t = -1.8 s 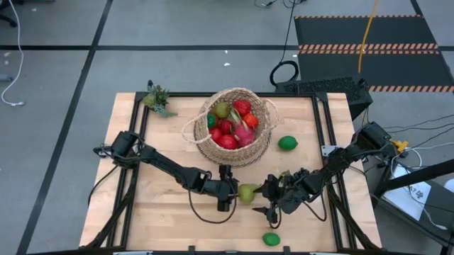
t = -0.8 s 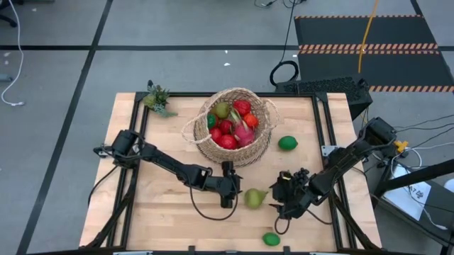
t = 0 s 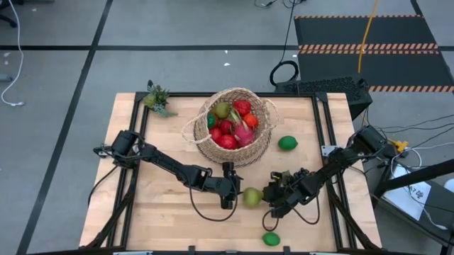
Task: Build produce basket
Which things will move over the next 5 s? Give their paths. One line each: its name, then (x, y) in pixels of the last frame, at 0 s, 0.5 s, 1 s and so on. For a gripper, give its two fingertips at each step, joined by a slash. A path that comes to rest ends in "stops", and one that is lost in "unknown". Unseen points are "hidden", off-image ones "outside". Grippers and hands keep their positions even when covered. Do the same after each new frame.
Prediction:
light green pear: (253, 197) (252, 196) (248, 193) (245, 184) (241, 177) (240, 179) (240, 182) (242, 183) (242, 183) (240, 175) (238, 158)
robot's left gripper: (242, 180)/(242, 191) (241, 181)/(240, 193) (232, 187)/(229, 201) (208, 154)/(207, 169) (193, 145)/(193, 161) (196, 148)/(195, 164) stops
robot's right gripper: (263, 198)/(264, 191) (264, 194)/(264, 194) (259, 194)/(259, 193) (256, 180)/(256, 180) (254, 167)/(254, 167) (252, 168)/(252, 168) (253, 168)/(253, 168) (255, 168)/(254, 168) (254, 168)/(254, 168) (253, 165)/(253, 165) (251, 154)/(251, 153)

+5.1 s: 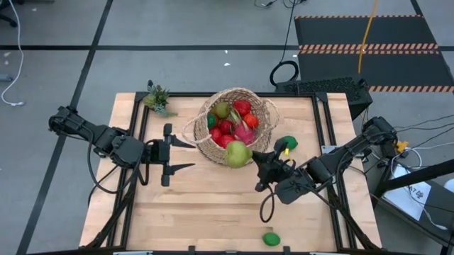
light green pear: (238, 154) (235, 147) (231, 152) (231, 152) (231, 153) (231, 157) (228, 122) (229, 111) (233, 112) (235, 109) (232, 116)
robot's right gripper: (250, 152)/(250, 151) (245, 151)/(246, 150) (241, 156)/(242, 155) (241, 156)/(242, 155) (242, 156)/(242, 155) (242, 160)/(242, 159) (235, 134)/(235, 134) (241, 122)/(241, 121) (244, 121)/(244, 121) (246, 120)/(246, 119) (245, 117)/(247, 115)

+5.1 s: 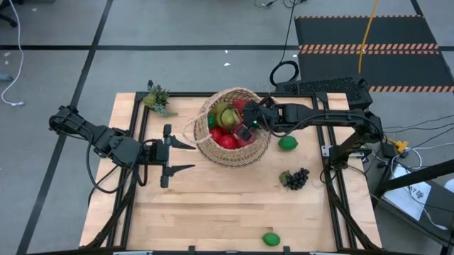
light green pear: (231, 118) (227, 127) stops
robot's left gripper: (196, 149)/(196, 165) (196, 149)/(196, 165) (204, 153)/(204, 170) (211, 154)/(210, 169) (211, 153)/(211, 168) (211, 153)/(211, 168) (210, 153)/(210, 169) (210, 153)/(210, 169) (208, 155)/(207, 171) (206, 161)/(206, 176) (207, 160)/(206, 176)
robot's right gripper: (243, 117)/(246, 114) (234, 126)/(238, 119) (249, 159)/(252, 150) (260, 184)/(262, 175) (270, 179)/(272, 171) (275, 167)/(278, 160) (281, 146)/(288, 134) (281, 146)/(287, 133) (281, 145)/(287, 132) (281, 149)/(287, 135) (283, 151)/(288, 138)

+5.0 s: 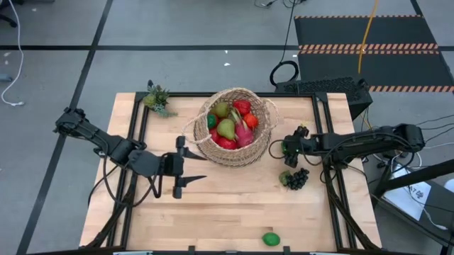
green lime: (289, 147) (285, 148) (280, 149) (276, 149) (277, 151) (280, 152) (282, 159) (286, 162) (291, 165) (295, 168) (301, 160)
robot's left gripper: (207, 160)/(206, 176) (211, 152)/(211, 168) stops
robot's right gripper: (283, 151)/(288, 138) (279, 153)/(284, 142) (274, 156)/(277, 145) (271, 156)/(271, 144) (273, 157)/(270, 144) (277, 156)/(274, 139) (277, 168)/(276, 148) (278, 177)/(281, 160) (284, 181)/(289, 165) (288, 179)/(293, 160) (299, 169)/(300, 147)

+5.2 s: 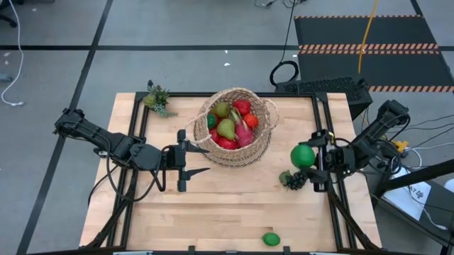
green lime: (303, 157) (302, 153) (302, 153) (293, 158) (282, 164) (272, 169) (255, 167) (250, 162) stops
robot's left gripper: (210, 152)/(210, 168) (210, 152)/(210, 168) (210, 152)/(210, 168) (211, 151)/(211, 167) (213, 150)/(213, 166) (222, 156)/(223, 173) (231, 153)/(233, 178) (236, 154)/(238, 179) (246, 149)/(249, 173) (247, 148)/(250, 172) (250, 149)/(253, 172)
robot's right gripper: (300, 165)/(299, 144) (300, 160)/(297, 140) (300, 160)/(297, 140) (297, 162)/(297, 141) (275, 171)/(280, 150) (263, 180)/(269, 161) (246, 174)/(252, 163) (240, 165)/(246, 158) stops

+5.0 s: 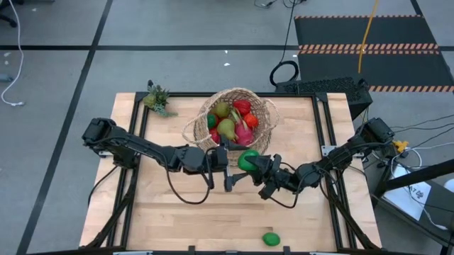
green lime: (248, 161) (248, 161) (241, 158) (234, 127) (238, 123) (241, 136) (240, 141) (239, 143) stops
robot's left gripper: (250, 149)/(253, 172) (250, 151)/(253, 171) (243, 148)/(245, 167) (231, 117)/(237, 134) (237, 116)/(244, 132) (237, 114)/(244, 131) (236, 115)/(244, 133) (216, 126)/(220, 148) (201, 133)/(203, 155) (202, 135)/(204, 157) (210, 147)/(211, 169)
robot's right gripper: (240, 164)/(245, 157) (240, 165)/(245, 157) (243, 166)/(251, 155) (253, 168)/(266, 152) (255, 165)/(269, 148) (255, 166)/(269, 149) (255, 166)/(269, 148) (253, 177)/(264, 155) (267, 224)/(265, 199) (271, 249)/(267, 226) (276, 253)/(273, 231)

